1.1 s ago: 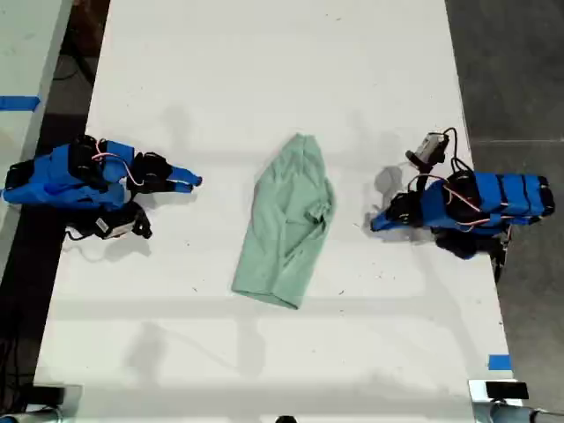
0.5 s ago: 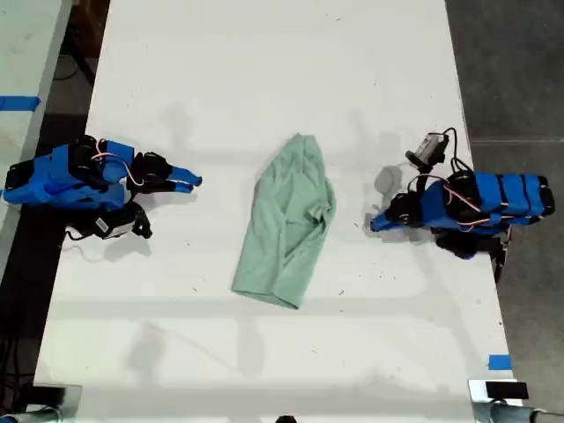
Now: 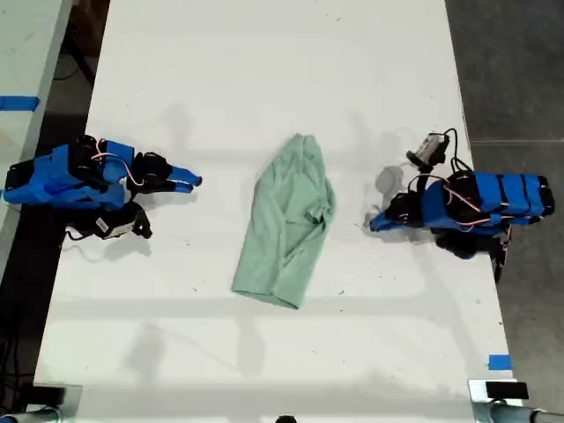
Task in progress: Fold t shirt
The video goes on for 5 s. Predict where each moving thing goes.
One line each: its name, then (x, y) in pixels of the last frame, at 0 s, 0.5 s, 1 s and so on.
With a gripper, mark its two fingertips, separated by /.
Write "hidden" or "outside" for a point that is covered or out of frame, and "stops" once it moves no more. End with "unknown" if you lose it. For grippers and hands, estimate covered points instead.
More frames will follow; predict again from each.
green t-shirt: (286, 224) (286, 224) (286, 224) (286, 224) (286, 224) (289, 226) (293, 221) (296, 205) (298, 197) (299, 192) (299, 192)
robot's left gripper: (196, 189)/(199, 186) (194, 182)/(198, 182) (195, 201)/(195, 201) (197, 235)/(198, 234) (235, 287)/(247, 295) (255, 291)/(268, 296) (264, 294)/(265, 295) (294, 233)/(295, 233) (274, 153)/(292, 150) (197, 176)/(197, 176) (191, 220)/(192, 220)
robot's right gripper: (375, 227)/(377, 228) (374, 226)/(376, 227) (371, 232)/(375, 233) (317, 271)/(330, 270) (308, 280)/(323, 278) (301, 287)/(303, 287) (306, 292)/(307, 291) (301, 214)/(303, 214) (370, 141)/(389, 150) (388, 205)/(389, 206) (381, 236)/(387, 236)

